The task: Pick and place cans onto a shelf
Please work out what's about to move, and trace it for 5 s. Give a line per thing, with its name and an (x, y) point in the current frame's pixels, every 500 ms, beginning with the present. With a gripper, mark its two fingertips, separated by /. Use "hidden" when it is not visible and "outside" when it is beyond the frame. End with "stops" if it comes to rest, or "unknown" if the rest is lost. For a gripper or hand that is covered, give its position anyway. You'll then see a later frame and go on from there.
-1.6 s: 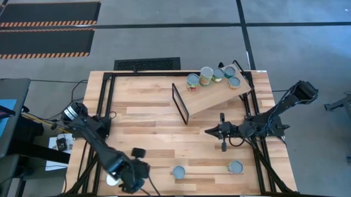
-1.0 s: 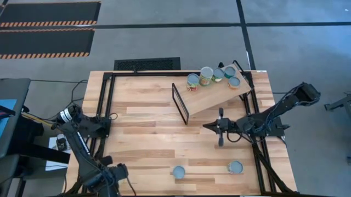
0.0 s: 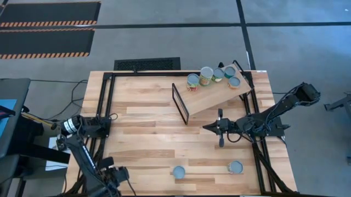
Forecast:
tall can with yellow-green label: hidden hidden (171, 146) (174, 142) (179, 138) (180, 137) (180, 137) (180, 137) (180, 137) (180, 137) (183, 138)
robot's left gripper: (114, 174)/(115, 178) (123, 169)/(123, 169) (159, 153)/(159, 153) (177, 141)/(177, 141) (180, 140)/(180, 140) (182, 140)/(182, 141) (182, 145)/(182, 145) (169, 143)/(169, 143) (164, 137)/(164, 137) stops
robot's right gripper: (203, 128)/(203, 127) (203, 127)/(203, 127) (203, 127)/(203, 127) (203, 127)/(203, 127) (203, 127)/(203, 127) (203, 127)/(203, 127) (203, 129)/(203, 129) (200, 133)/(200, 132) (186, 147)/(186, 141) (181, 145)/(181, 139) (181, 141)/(181, 141)

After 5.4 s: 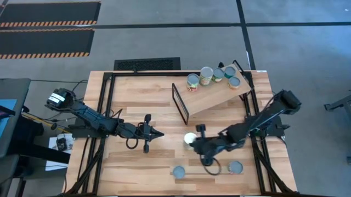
tall can with yellow-green label: (190, 141) (201, 117) (211, 95) (213, 92) (214, 89) stops
robot's left gripper: (164, 135)/(164, 135) (164, 135)/(164, 135) (164, 135)/(164, 135) (164, 135)/(164, 135) (164, 135)/(164, 135) (164, 136)/(164, 136) (164, 139)/(164, 139) (162, 150)/(162, 150) (165, 173)/(164, 174) (177, 173)/(174, 177) (175, 171)/(174, 174)
robot's right gripper: (189, 146)/(189, 145) (206, 122)/(206, 122) (209, 97)/(209, 96) (210, 92)/(210, 92) (211, 90)/(212, 87) (211, 95)/(211, 94) (203, 137)/(203, 137) (203, 159)/(203, 158) (196, 163)/(196, 162) (196, 161)/(196, 161) (195, 159)/(195, 159)

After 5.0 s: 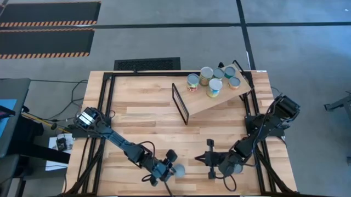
short can with red-white label: (179, 171) (179, 161) (184, 147) (184, 148) stops
robot's left gripper: (176, 171)/(174, 173) (177, 166)/(177, 166) (184, 151)/(184, 151) (185, 149)/(185, 151) (183, 147)/(183, 150) (174, 152)/(174, 152) (164, 143)/(164, 143) (163, 141)/(163, 141) (160, 135)/(160, 135) stops
robot's right gripper: (195, 159)/(195, 159) (195, 160)/(195, 160) (198, 164)/(198, 163) (199, 164)/(199, 164) (199, 164)/(199, 164) (194, 158)/(194, 157) (189, 156)/(189, 149) (187, 159)/(186, 152) (188, 158)/(187, 151) (187, 158)/(186, 152) (187, 157)/(186, 155)

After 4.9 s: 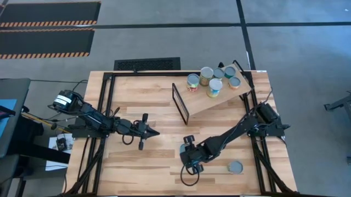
short can with red-white label: (185, 150) hidden hidden hidden hidden hidden hidden hidden hidden hidden (225, 86)
robot's right gripper: (187, 158)/(186, 154) (194, 158)/(194, 157) (222, 112)/(222, 112) (225, 92)/(226, 92) (223, 90)/(224, 90) (222, 89)/(223, 88) (221, 89)/(223, 87) (229, 91)/(230, 90) (231, 98)/(231, 98) (229, 92)/(230, 92) (230, 95)/(231, 95)

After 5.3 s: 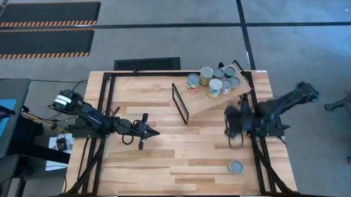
can with blue-yellow label: (235, 167) hidden (235, 167) (235, 166) (227, 163) (199, 147) (194, 140) (194, 140) (195, 142) (197, 143) (198, 125)
robot's right gripper: (225, 118)/(225, 118) (232, 168)/(232, 167) (231, 173)/(234, 166) (232, 170)/(234, 165) (225, 167)/(225, 167) (199, 151)/(199, 151) (192, 144)/(192, 141) (194, 146)/(193, 140) (196, 146)/(195, 141) (197, 146)/(197, 146) (201, 127)/(201, 126)

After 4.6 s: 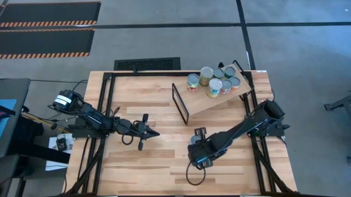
can with blue-yellow label: (197, 143) (199, 121) (201, 99) hidden hidden (200, 93) stops
robot's left gripper: (160, 134)/(160, 134) (160, 134)/(160, 134) (160, 135)/(160, 135) (160, 134)/(160, 135) (160, 135)/(160, 135) (160, 135)/(160, 135) (159, 140)/(159, 140) (156, 130)/(156, 130) (149, 120)/(149, 120) (145, 112)/(145, 112) (142, 109)/(142, 109)
robot's right gripper: (197, 147)/(197, 146) (202, 120)/(202, 119) (200, 99)/(200, 99) (200, 98)/(201, 97) (199, 98)/(200, 96) (200, 96)/(201, 95) (194, 120)/(194, 120) (205, 119)/(205, 118) (216, 114)/(216, 113) (221, 111)/(221, 111) (220, 109)/(220, 109)

